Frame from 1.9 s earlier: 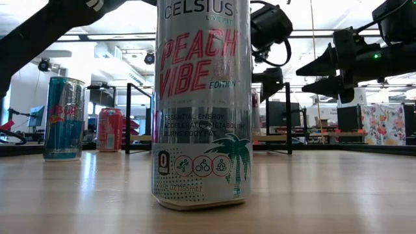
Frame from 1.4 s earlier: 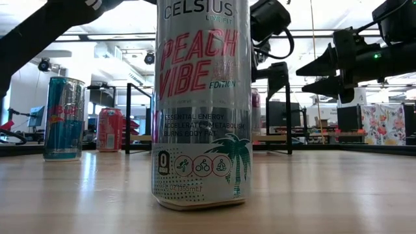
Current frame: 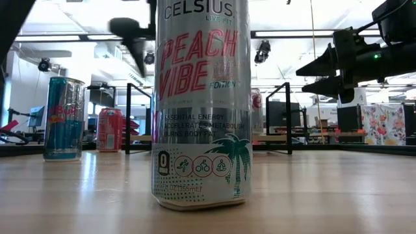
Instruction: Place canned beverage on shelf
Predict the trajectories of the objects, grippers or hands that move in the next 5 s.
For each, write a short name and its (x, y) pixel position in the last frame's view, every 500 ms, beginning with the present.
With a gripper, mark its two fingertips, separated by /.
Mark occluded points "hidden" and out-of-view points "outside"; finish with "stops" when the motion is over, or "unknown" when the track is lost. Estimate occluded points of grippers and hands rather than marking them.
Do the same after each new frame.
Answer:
red soda can: (110, 130) (110, 130) (110, 130) (110, 130) (110, 130) (110, 130) (109, 130) (103, 127) (92, 120) (96, 115) (129, 111)
robot's left gripper: (143, 78)/(180, 83) (86, 69)/(123, 71) (93, 95)/(124, 93) (102, 107)/(131, 110) (99, 109)/(128, 110) (96, 116)/(125, 117) (99, 118)/(121, 118) (95, 115)/(115, 115) (78, 106)/(100, 105) (80, 100)/(105, 97) (116, 94)/(140, 91)

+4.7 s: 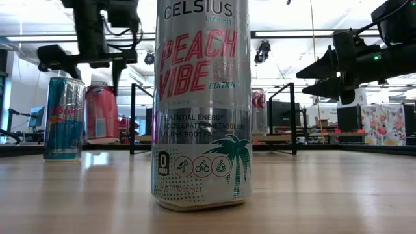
red soda can: (101, 114) (147, 109) hidden hidden hidden hidden hidden hidden hidden hidden hidden
robot's left gripper: (90, 98)/(115, 96) (135, 93)/(158, 90) (165, 98)/(189, 95) (169, 104)/(194, 101) (166, 106)/(193, 104) (157, 108)/(193, 107) (167, 93)/(201, 93) (174, 90)/(192, 97) (179, 94)/(192, 99) (171, 100)/(181, 104) (169, 112)/(178, 115)

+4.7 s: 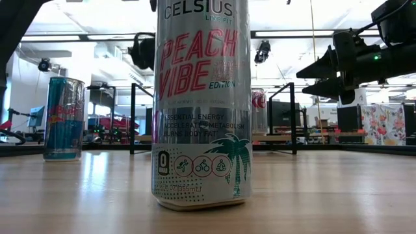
robot's left gripper: (167, 107)/(178, 111) (168, 113)/(176, 116) (167, 116)/(179, 117) (166, 112)/(198, 110) (170, 112)/(200, 109) (170, 109)/(193, 110) (163, 108)/(190, 111) (176, 102)/(185, 111) (175, 112)/(178, 119) (173, 115)/(174, 121) (162, 118)/(174, 120)

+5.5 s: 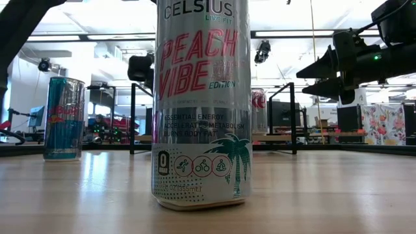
robot's left gripper: (165, 118)/(190, 118) (173, 119)/(198, 117) (179, 119)/(197, 117) (183, 119)/(193, 118) (181, 122)/(193, 122) (177, 124)/(196, 123) (173, 107)/(197, 103) (173, 92)/(203, 95) (167, 90)/(201, 91) (168, 101)/(203, 98) (169, 114)/(200, 110)

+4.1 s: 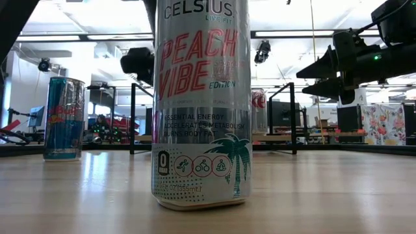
robot's left gripper: (167, 92)/(202, 91) (169, 103)/(202, 99) (169, 117)/(200, 113) (168, 123)/(199, 119) (172, 122)/(198, 120) (180, 107)/(206, 104) (203, 88)/(227, 84) (212, 93)/(234, 89) (213, 96)/(234, 93) (212, 99)/(232, 96) (212, 101)/(232, 98)

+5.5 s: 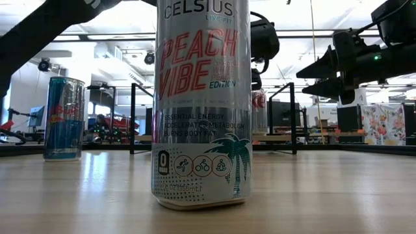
Celsius Peach Vibe can: (202, 101) (202, 101) (202, 101) (202, 101) (202, 101) (202, 101) (202, 101) (202, 101) (196, 101) (190, 101) (184, 100)
robot's left gripper: (210, 102)/(232, 99) (212, 108)/(233, 104) (212, 107)/(233, 104) (209, 106)/(237, 102) (211, 101)/(241, 99) (203, 98)/(237, 97) (178, 80)/(228, 78) (144, 48)/(216, 40) (144, 26)/(230, 3) (158, 7)/outside outside

